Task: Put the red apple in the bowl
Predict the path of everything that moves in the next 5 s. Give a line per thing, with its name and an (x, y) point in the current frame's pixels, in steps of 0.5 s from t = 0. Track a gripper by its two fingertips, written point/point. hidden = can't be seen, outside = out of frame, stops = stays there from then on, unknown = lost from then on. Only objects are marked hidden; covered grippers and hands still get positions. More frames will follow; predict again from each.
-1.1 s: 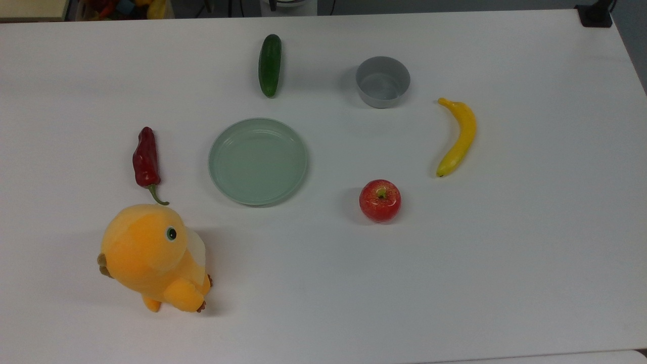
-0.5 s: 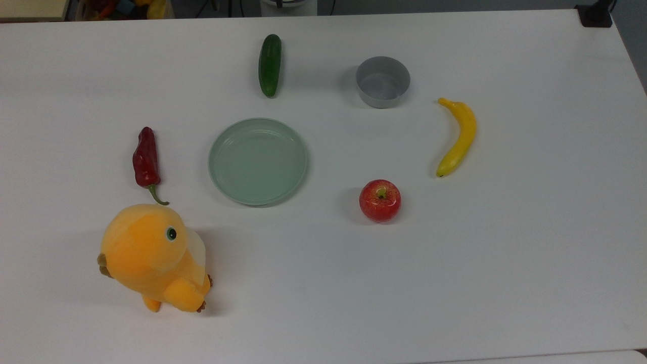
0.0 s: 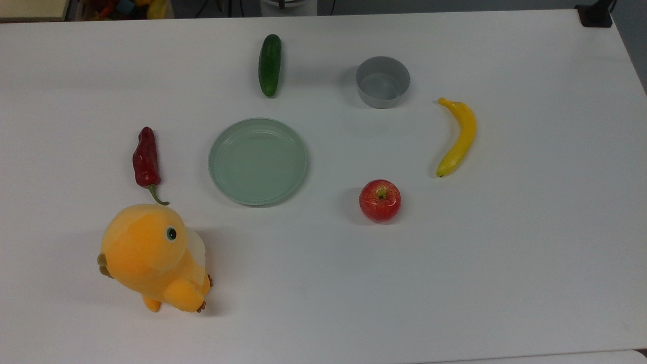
red apple: (380, 200) (380, 200) (380, 200) (380, 200) (380, 200) (378, 201) (375, 203) (374, 180) (371, 123) (375, 68) (389, 50)
gripper: (225, 10)/(280, 8) (257, 71)/(312, 69) (303, 125)/(357, 119) (335, 157)/(385, 149) (355, 181)/(401, 171) (357, 202)/(401, 192) (359, 206)/(393, 198) (359, 200)/(393, 191) (355, 127)/(389, 118) (362, 71)/(392, 59) (380, 55)/(405, 41)

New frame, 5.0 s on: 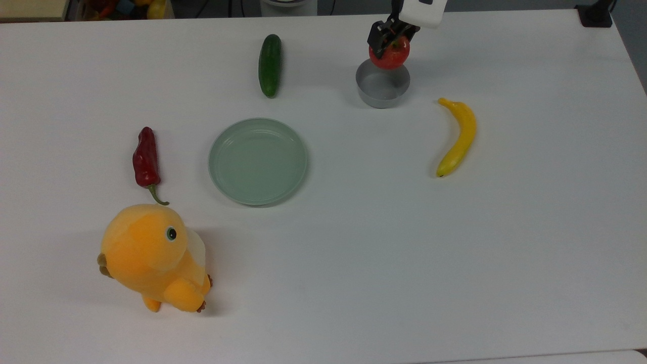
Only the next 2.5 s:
red apple: (389, 50) (385, 52) (381, 68) (380, 75) stops
gripper: (379, 55)/(405, 41) (376, 56)/(402, 42) (371, 60)/(405, 42) (354, 63)/(397, 54) (288, 61)/(341, 64) (242, 38)/(296, 46)

